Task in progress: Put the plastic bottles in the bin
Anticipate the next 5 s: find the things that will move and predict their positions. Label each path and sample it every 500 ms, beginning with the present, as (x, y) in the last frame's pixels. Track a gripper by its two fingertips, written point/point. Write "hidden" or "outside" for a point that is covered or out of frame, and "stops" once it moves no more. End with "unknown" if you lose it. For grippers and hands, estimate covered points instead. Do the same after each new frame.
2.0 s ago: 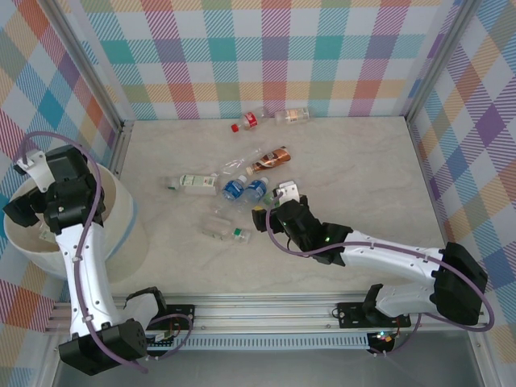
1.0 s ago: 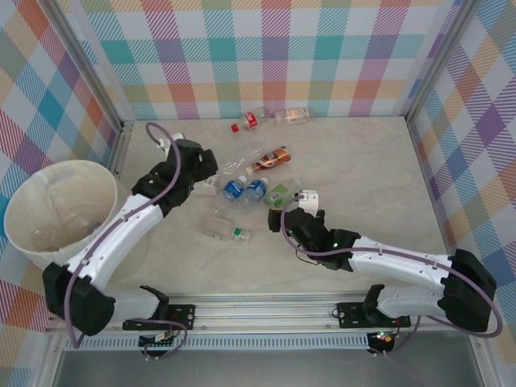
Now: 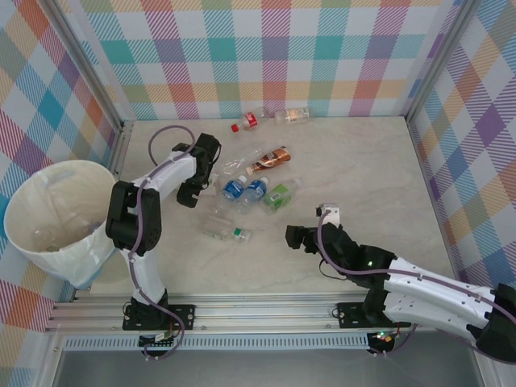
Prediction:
white-label square bottle: (191, 184) (191, 184) (190, 177) (189, 166) (187, 155) (139, 141) (66, 152) (53, 167) hidden hidden hidden
robot's left gripper: (187, 200)/(198, 176) (189, 196)/(199, 176) (189, 192)/(196, 180) (194, 174)/(205, 165) (189, 163)/(202, 159) (141, 147)/(159, 144) (68, 162)/(88, 152) (64, 194)/(82, 181) (71, 192)/(103, 167) (125, 171)/(145, 154) (178, 194)/(192, 183)
robot's right gripper: (291, 226)/(319, 225) (277, 230)/(305, 225) (274, 232)/(302, 226) (262, 228)/(288, 220) (248, 222)/(273, 210) (247, 218)/(272, 206) (246, 220)/(271, 207) (247, 218)/(272, 205) (255, 211)/(282, 204) (275, 210)/(302, 215) (268, 194)/(294, 205)

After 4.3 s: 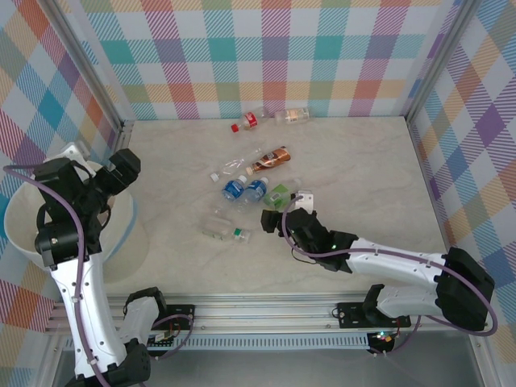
green-label bottle: (281, 194) hidden hidden hidden hidden (276, 192) (257, 206) (248, 213) (242, 212) (219, 194) (164, 170)
robot's left gripper: (102, 175)/(129, 155) (164, 184)/(179, 171) (185, 198)/(198, 186) (198, 206)/(212, 194) (200, 207)/(216, 197) (206, 202)/(220, 191) (222, 197)/(236, 187) (235, 194)/(244, 189) (235, 192)/(239, 190) (209, 167)/(216, 166) (141, 140)/(152, 139)
robot's right gripper: (268, 210)/(296, 211) (275, 200)/(301, 209) (265, 193)/(289, 206) (268, 196)/(289, 208) (275, 206)/(290, 211) (269, 208)/(284, 207) (255, 228)/(266, 220) (246, 235)/(254, 226) (243, 236)/(255, 223) (263, 219)/(283, 204) (280, 214)/(305, 208)

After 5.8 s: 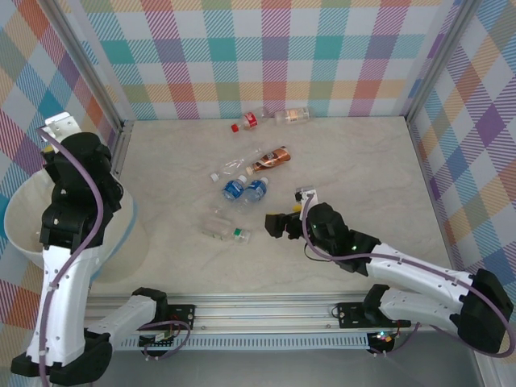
clear bottle with green neck band: (225, 231) (225, 231) (225, 231) (225, 231) (225, 231) (225, 231) (224, 232) (217, 238) (211, 236) (214, 215) (207, 194)
robot's left gripper: (54, 146)/(68, 141) (44, 181)/(62, 175) (51, 173)/(92, 160) (148, 170)/(184, 164) (190, 214)/(215, 196) (208, 242)/(225, 219) (211, 239)/(226, 221) (209, 237)/(215, 231) (203, 234)/(212, 228) (209, 202)/(220, 199) (196, 181)/(208, 180)
robot's right gripper: (267, 215)/(292, 208) (260, 216)/(285, 208) (257, 217)/(282, 208) (261, 214)/(287, 208) (274, 215)/(300, 213) (274, 215)/(300, 214) (278, 216)/(303, 215) (279, 217)/(304, 215) (273, 218)/(298, 214) (270, 214)/(295, 209) (260, 215)/(284, 205)

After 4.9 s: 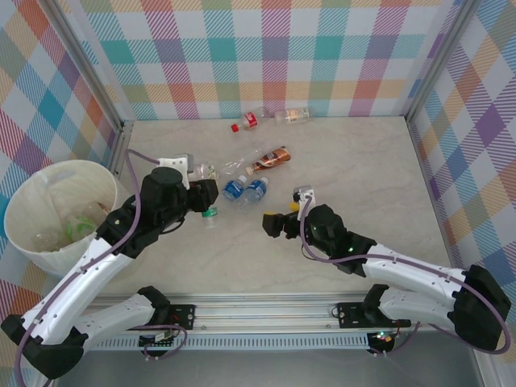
clear bottle with green neck band: (207, 194) hidden hidden hidden hidden (103, 211) hidden hidden hidden (105, 211) (105, 211)
robot's left gripper: (202, 185)/(214, 184) (160, 170)/(175, 169) (78, 163)/(97, 156) (35, 190)/(49, 179) (16, 223)/(47, 197) (49, 192)/(82, 165) (138, 159)/(172, 148) (202, 174)/(230, 173) (212, 190)/(233, 191) (212, 201)/(232, 202) (214, 202)/(230, 204)
robot's right gripper: (265, 213)/(289, 206) (249, 216)/(271, 202) (247, 215)/(269, 200) (247, 216)/(269, 200) (249, 217)/(271, 200) (254, 211)/(279, 198) (273, 208)/(300, 204) (285, 210)/(312, 210) (293, 211)/(319, 212) (293, 211)/(319, 213) (288, 215)/(314, 216)

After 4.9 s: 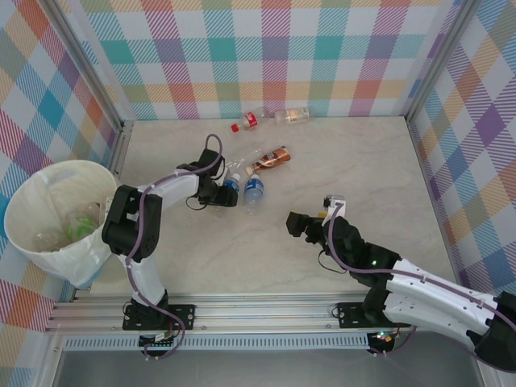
blue-label water bottle: (227, 193) (223, 182) (202, 166) (135, 155) (79, 173) (73, 184) hidden hidden hidden (67, 216) (67, 216)
robot's left gripper: (215, 201)/(231, 202) (215, 194)/(230, 193) (199, 182)/(215, 181) (125, 159)/(147, 152) (69, 189)/(90, 176) (67, 203)/(87, 189) (66, 207)/(99, 183) (91, 195)/(123, 174) (144, 170)/(165, 156) (163, 174)/(182, 162) (183, 176)/(203, 167)
robot's right gripper: (292, 213)/(318, 214) (273, 220)/(298, 216) (257, 213)/(281, 204) (253, 210)/(278, 201) (256, 210)/(280, 200) (258, 213)/(283, 203) (257, 214)/(282, 205) (259, 213)/(286, 206) (256, 211)/(283, 211) (237, 204)/(264, 204) (247, 207)/(264, 208)

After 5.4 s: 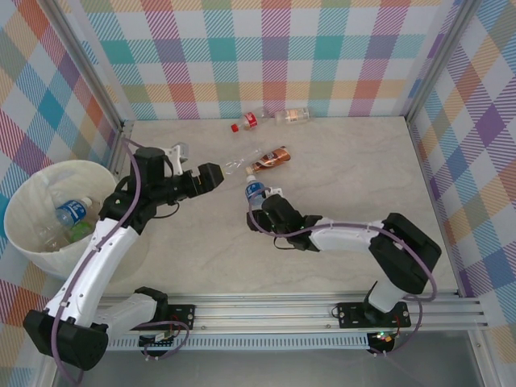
blue-label water bottle: (256, 198) (245, 204) (235, 207) (225, 207) (192, 198) (152, 187) (104, 181) hidden hidden hidden (82, 192)
robot's left gripper: (201, 182)/(223, 173) (218, 192)/(238, 183) (221, 186)/(231, 179) (216, 182)/(221, 178) (194, 165)/(201, 162) (145, 137)/(154, 135) (71, 145)/(85, 140) (31, 163)/(46, 157) (20, 183)/(54, 174) (80, 153)/(123, 144) (193, 151)/(222, 152)
robot's right gripper: (251, 215)/(267, 212) (242, 224)/(256, 216) (234, 229)/(245, 219) (228, 231)/(243, 216) (248, 220)/(270, 204) (269, 212)/(296, 205) (269, 213)/(296, 207) (258, 208)/(286, 201) (262, 209)/(290, 202) (270, 208)/(298, 205) (289, 213)/(317, 215)

